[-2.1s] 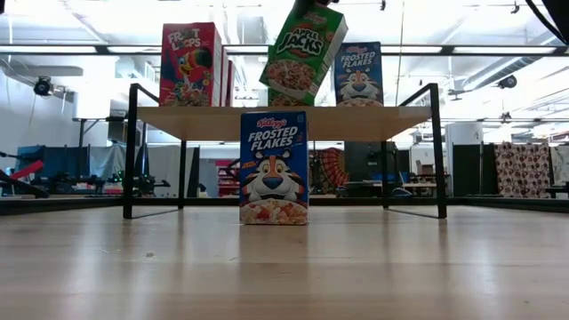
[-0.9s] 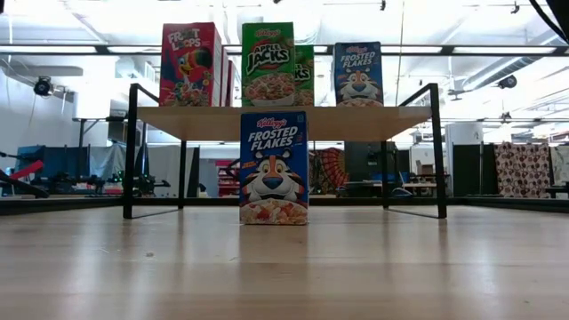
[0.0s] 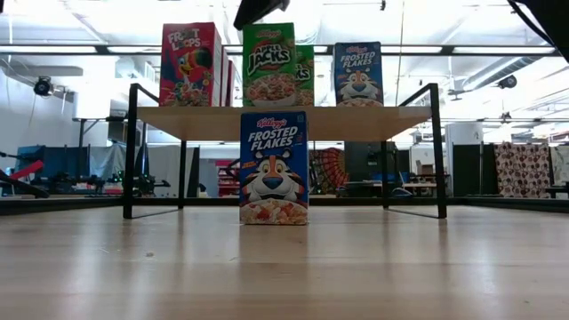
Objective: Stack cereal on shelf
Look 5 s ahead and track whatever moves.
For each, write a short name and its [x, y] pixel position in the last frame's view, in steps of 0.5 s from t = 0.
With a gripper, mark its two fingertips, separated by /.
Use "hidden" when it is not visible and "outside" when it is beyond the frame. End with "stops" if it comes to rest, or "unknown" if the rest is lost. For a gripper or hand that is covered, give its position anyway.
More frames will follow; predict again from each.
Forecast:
green Apple Jacks cereal box: [269, 65] [274, 66] [280, 67] stops
robot's right gripper: [238, 26]/[238, 26] [245, 32]/[245, 32] [251, 28]/[251, 28] [258, 6]/[258, 6] [298, 23]/[298, 23] [302, 36]/[303, 36] [299, 52]/[299, 52] [294, 49]/[294, 49] [283, 36]/[283, 36] [271, 43]/[271, 43] [274, 47]/[274, 47]

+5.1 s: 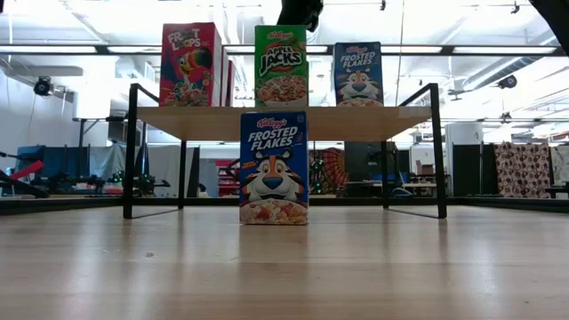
robot's right gripper: [274, 47]/[274, 47] [274, 47]/[274, 47] [272, 42]/[272, 42] [291, 53]/[291, 53] [290, 61]/[290, 61] [289, 59]/[289, 59] [279, 19]/[279, 19] outside outside outside [373, 49]/[373, 49]

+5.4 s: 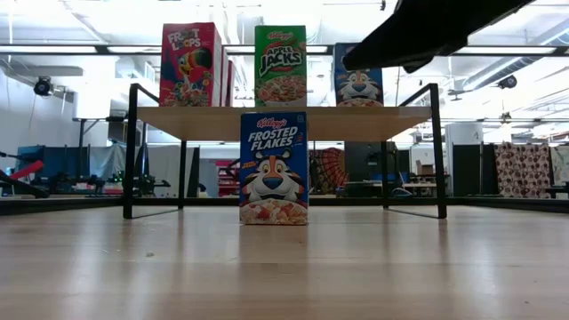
robot's left gripper: outside outside [195, 57]/[195, 57] [209, 67]/[209, 67] [237, 60]/[237, 60] [245, 77]/[245, 77] [249, 76]/[249, 76] [250, 79]/[250, 79] [271, 89]/[271, 89] [269, 100]/[269, 100] [263, 99]/[263, 99]
robot's right gripper: [351, 61]/[351, 61] [325, 56]/[324, 56] [311, 87]/[311, 87] [310, 96]/[310, 96] [304, 85]/[304, 85] [292, 78]/[292, 78] [292, 75]/[292, 75] [290, 73]/[290, 73] [301, 49]/[301, 49] [302, 76]/[302, 77] [301, 78]/[301, 78]

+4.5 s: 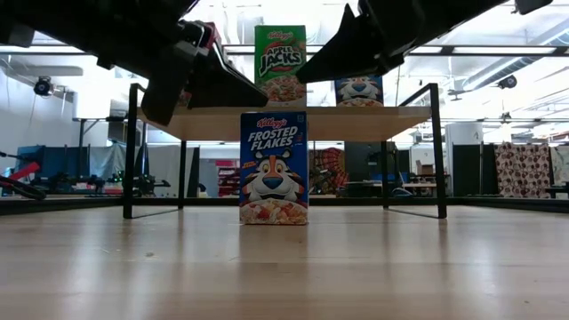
robot's right gripper: [302, 76]/[302, 77] [301, 78]/[301, 78] [301, 78]/[302, 78] [302, 80]/[302, 80] [301, 78]/[301, 79] [293, 67]/[301, 75] [288, 98]/[298, 101] [274, 111]/[285, 106] [276, 109]/[285, 102] [285, 122]/[293, 114] [285, 126]/[292, 119]

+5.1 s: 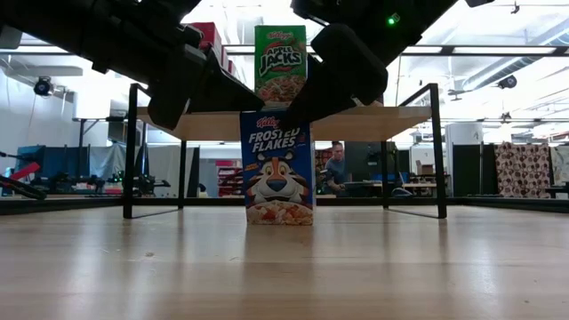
blue Frosted Flakes cereal box: [277, 167] [279, 157] [280, 148] [296, 99] [347, 30] [371, 22] [370, 36] [369, 57] [370, 60] [370, 63] [368, 65]
robot's left gripper: [264, 105]/[264, 105] [263, 101]/[263, 101] [246, 29]/[246, 29] outside outside outside outside outside stops
robot's right gripper: [285, 127]/[291, 120] [285, 125]/[291, 120] [285, 112]/[290, 111] [292, 58]/[293, 69] outside outside outside/[372, 1] [375, 15]/[370, 24] [375, 24]/[370, 32] [374, 24]/[369, 32] [371, 31]/[368, 37]

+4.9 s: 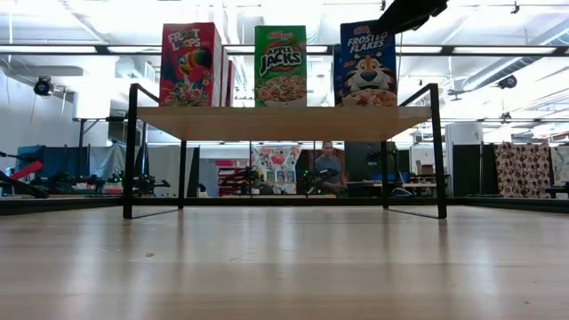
robot's right gripper: [372, 30]/[369, 36] [371, 30]/[369, 37] [372, 32]/[369, 39] [372, 32]/[369, 38] [372, 29]/[370, 39] outside/[368, 4] [408, 33]/[408, 33] [395, 46]/[395, 46] [390, 43]/[390, 43] [384, 46]/[384, 46] [379, 8]/[379, 8]

